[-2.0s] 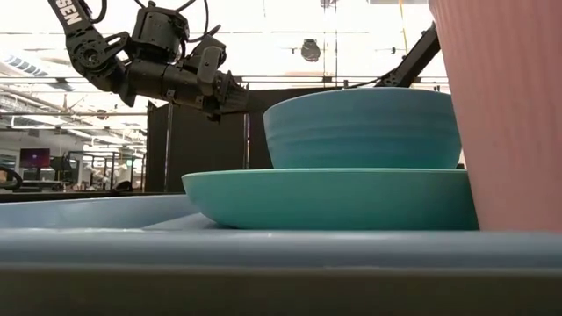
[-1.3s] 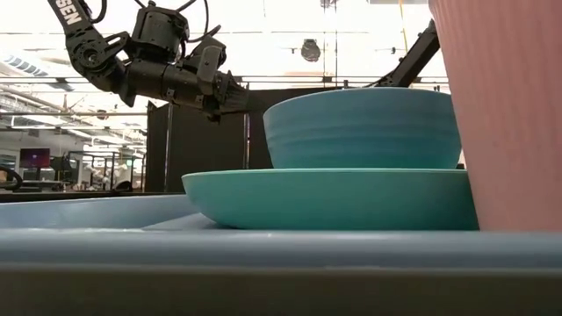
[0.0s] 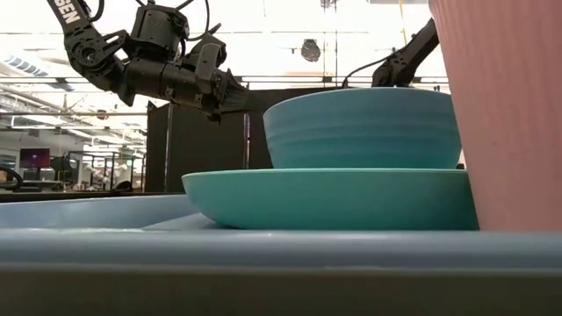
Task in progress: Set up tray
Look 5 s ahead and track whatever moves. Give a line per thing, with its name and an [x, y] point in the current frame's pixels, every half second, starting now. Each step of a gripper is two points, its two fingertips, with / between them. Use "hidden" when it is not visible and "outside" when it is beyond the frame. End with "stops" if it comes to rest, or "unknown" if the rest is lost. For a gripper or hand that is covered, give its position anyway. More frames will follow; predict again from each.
right gripper: [367, 183]/[373, 183] [376, 176]/[382, 176] [380, 185]/[386, 185] [380, 188]/[386, 188] [379, 188]/[388, 188] [380, 181]/[394, 181] [378, 160]/[391, 160] [360, 133]/[375, 134] [353, 143]/[369, 145] [351, 152]/[366, 154] [346, 164]/[362, 166]

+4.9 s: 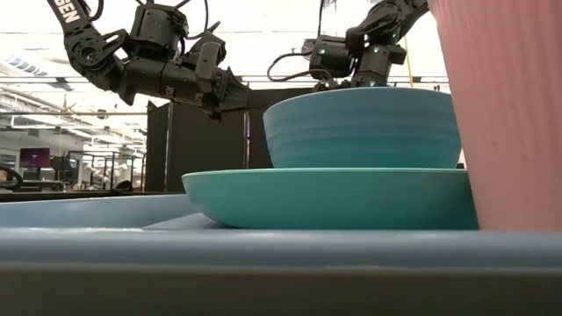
right gripper: [347, 162]/[363, 164] [342, 173]/[357, 175] [341, 177]/[356, 179] [336, 190]/[350, 192] [335, 193]/[349, 194] [335, 193]/[349, 194] [335, 181]/[352, 183] [338, 152]/[356, 155] [351, 124]/[371, 127] [404, 97]/[429, 99] [457, 70]/[486, 70]

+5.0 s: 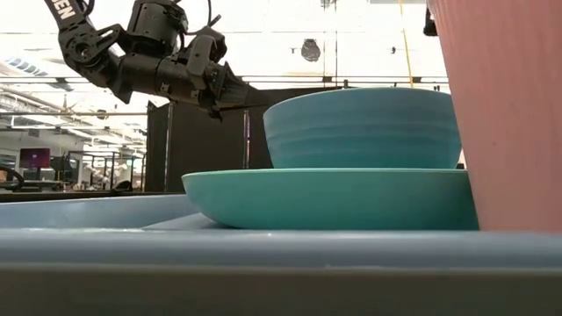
pink ribbed cup: [514, 110] [514, 110] [514, 110] [514, 110] [519, 115] [522, 123] hidden hidden hidden hidden hidden
right gripper: [457, 70]/[486, 70] [472, 54]/[520, 57] [482, 43]/[543, 49] [483, 42]/[549, 51] [490, 29]/[552, 47] [499, 17]/[557, 48] [496, 14]/[557, 54] [495, 21]/[559, 60] [495, 18]/[560, 58] [488, 13]/[559, 52] [488, 11]/[559, 49]

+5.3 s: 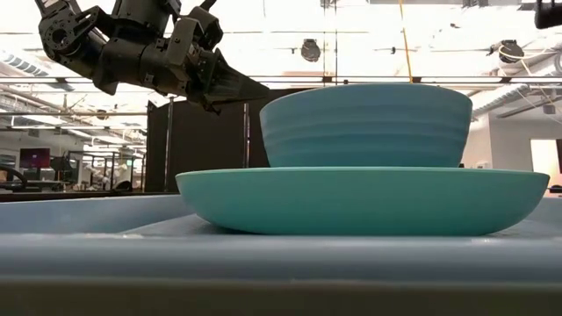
left gripper: [270, 90]/[267, 93] [270, 91]/[267, 94] [268, 92]/[266, 95] [272, 91]/[269, 94] [243, 123]/[240, 124] [236, 135]/[233, 136] [234, 166]/[229, 165] [229, 187]/[220, 183] [237, 194]/[227, 190] [243, 198]/[231, 193] [250, 198]/[238, 194]
right gripper: outside outside [367, 81]/[373, 81] [364, 113]/[369, 113] [365, 126]/[370, 126] [382, 131]/[387, 131] [395, 125]/[399, 126] [397, 118]/[401, 120] stops

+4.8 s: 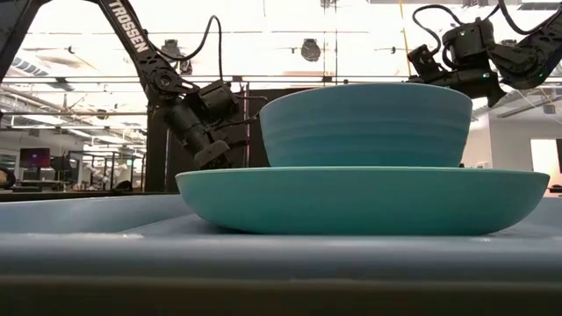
left gripper: [246, 200]/[234, 196] [253, 196]/[242, 193] [246, 194]/[234, 190] [242, 196]/[231, 192] [242, 201]/[232, 197] [244, 201]/[235, 197] [246, 201]/[239, 198] [247, 200]/[243, 198] [252, 183]/[248, 182] [256, 165]/[252, 166] [254, 163]/[250, 166]

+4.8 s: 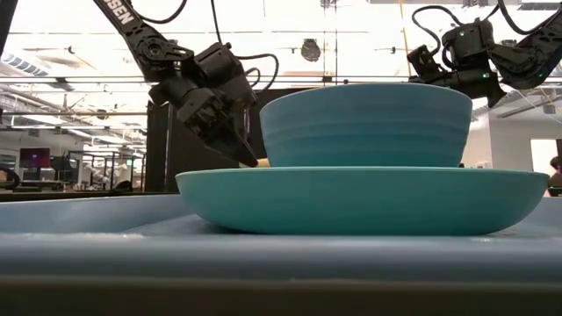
left gripper: [257, 163]/[253, 166] [250, 163]/[245, 167] [252, 170]/[246, 173] [250, 176]/[245, 178] [251, 181]/[246, 183] [252, 187]/[247, 189] [256, 187]/[247, 188] [260, 185]/[246, 187] [265, 183]/[246, 185] [256, 173]/[237, 176] [255, 169]/[235, 173]

